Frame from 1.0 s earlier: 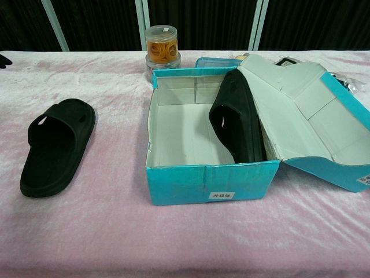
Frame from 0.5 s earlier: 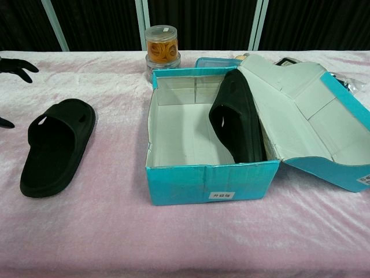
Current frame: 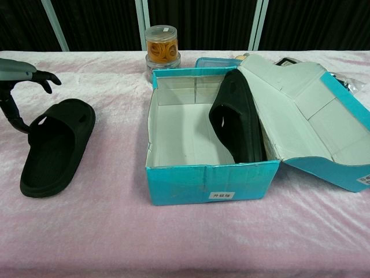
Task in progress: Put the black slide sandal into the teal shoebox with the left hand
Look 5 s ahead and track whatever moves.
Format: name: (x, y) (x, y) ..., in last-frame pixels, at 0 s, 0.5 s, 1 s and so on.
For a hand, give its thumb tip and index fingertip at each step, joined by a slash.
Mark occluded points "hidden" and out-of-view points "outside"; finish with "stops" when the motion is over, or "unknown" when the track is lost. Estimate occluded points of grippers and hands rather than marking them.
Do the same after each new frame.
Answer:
black slide sandal: (58, 147) (58, 147) (57, 152) (67, 136) (88, 79) (172, 49) (205, 82) (213, 113) (209, 134) (200, 131) (198, 131)
black slide sandal: (238, 120) (238, 120) (238, 120) (238, 120) (238, 120) (238, 120) (238, 120) (240, 123) (236, 135) (231, 133) (230, 133)
teal shoebox: (247, 131) (247, 131) (247, 131) (247, 131) (247, 131) (247, 131) (247, 131) (249, 133) (260, 142) stops
left robot hand: (32, 131)/(61, 84) (54, 134)/(86, 93) (64, 136)/(95, 98) (69, 118)/(93, 76) (81, 58)/(92, 5) (164, 24)/(171, 0) (201, 71)/(202, 0) (204, 98)/(219, 23) (194, 126)/(211, 62) (185, 121)/(202, 56) (134, 97)/(151, 21)

